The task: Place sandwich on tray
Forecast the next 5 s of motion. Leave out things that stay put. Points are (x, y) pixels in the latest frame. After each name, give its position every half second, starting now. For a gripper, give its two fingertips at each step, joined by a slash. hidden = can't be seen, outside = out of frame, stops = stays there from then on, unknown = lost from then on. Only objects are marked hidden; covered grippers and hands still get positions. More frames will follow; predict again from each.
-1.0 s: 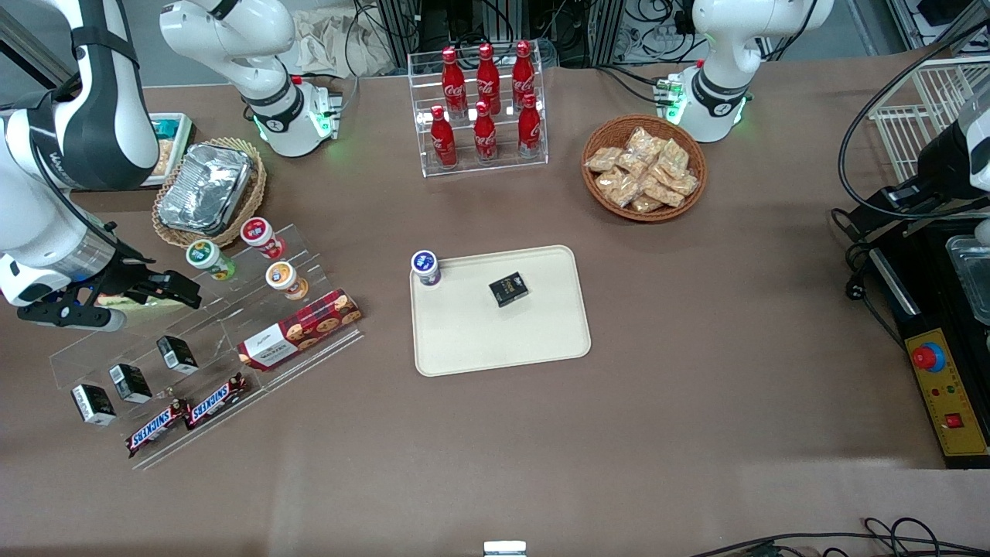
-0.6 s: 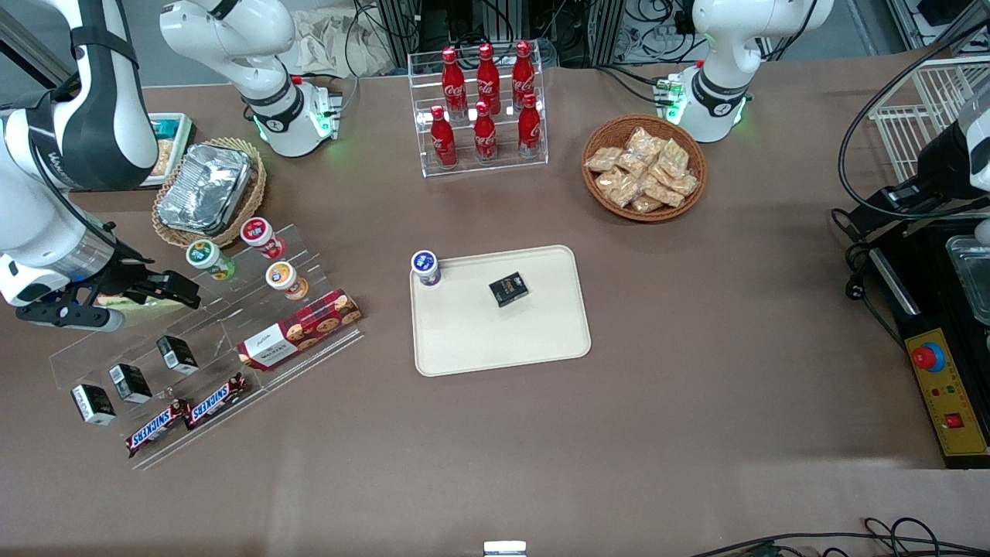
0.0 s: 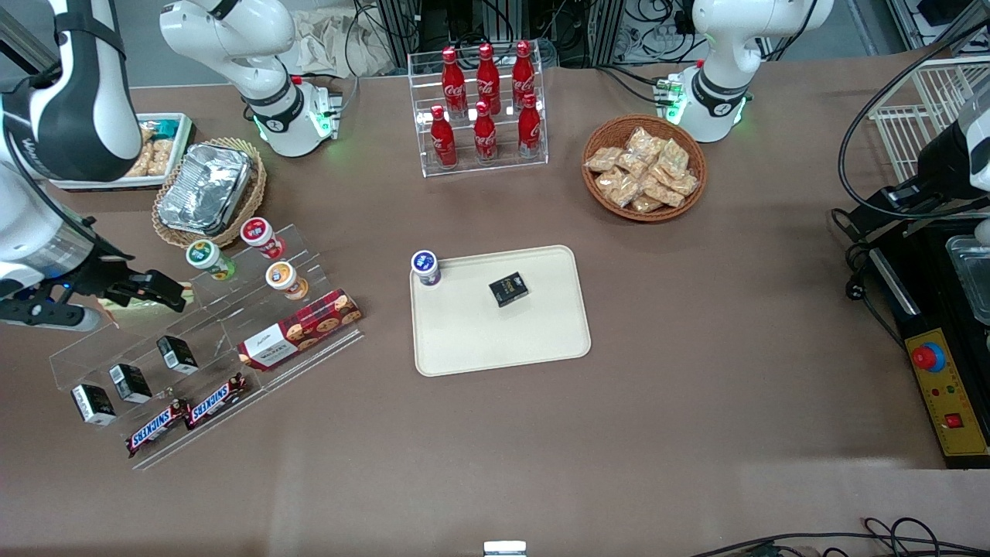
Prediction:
wrapped triangular sandwich: (145, 300) (145, 300) (145, 300) (145, 300) (145, 300) (145, 300) (145, 300) (137, 304) (106, 307) (135, 320) (215, 327)
black two-finger gripper: (184, 305)/(186, 289) (134, 300)/(135, 288) (94, 303)/(71, 268) (105, 322)/(90, 280) (116, 325)/(105, 282) (126, 323)/(118, 281) (129, 318)/(123, 283) (118, 313)/(105, 291) (83, 315)/(72, 300) (122, 324)/(120, 309) (213, 322)/(221, 291)

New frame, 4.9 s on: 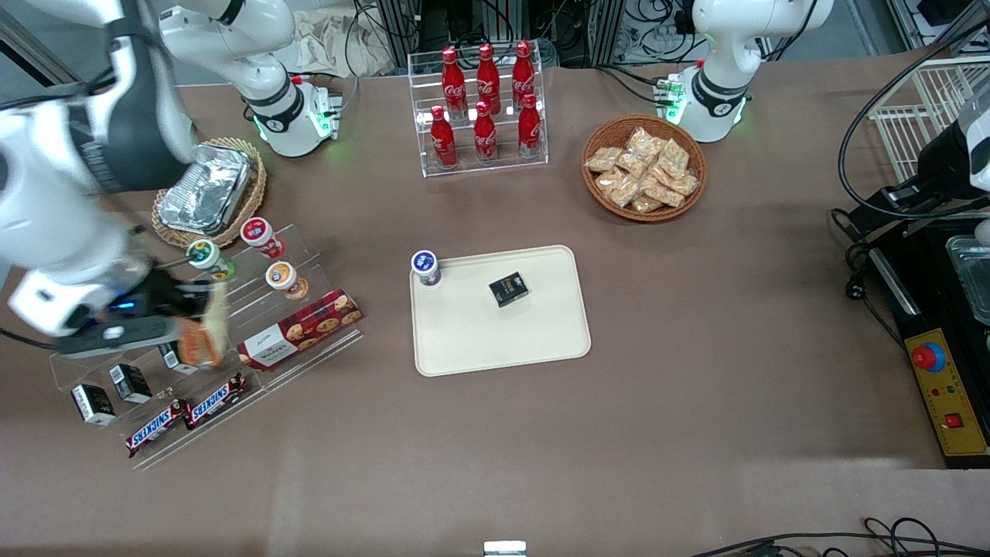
wrapped triangular sandwich: (204, 326) (297, 328) (366, 323) (441, 303) (472, 313) (476, 322) stops
black two-finger gripper: (201, 322)/(209, 291) (300, 322)/(314, 294) (359, 317)/(377, 294) (442, 304)/(458, 290) (476, 310)/(498, 301) (467, 311)/(478, 298) (449, 306)/(441, 288) (400, 304)/(388, 279) (310, 290)/(306, 268) (219, 280)/(218, 259) (166, 277)/(162, 257)

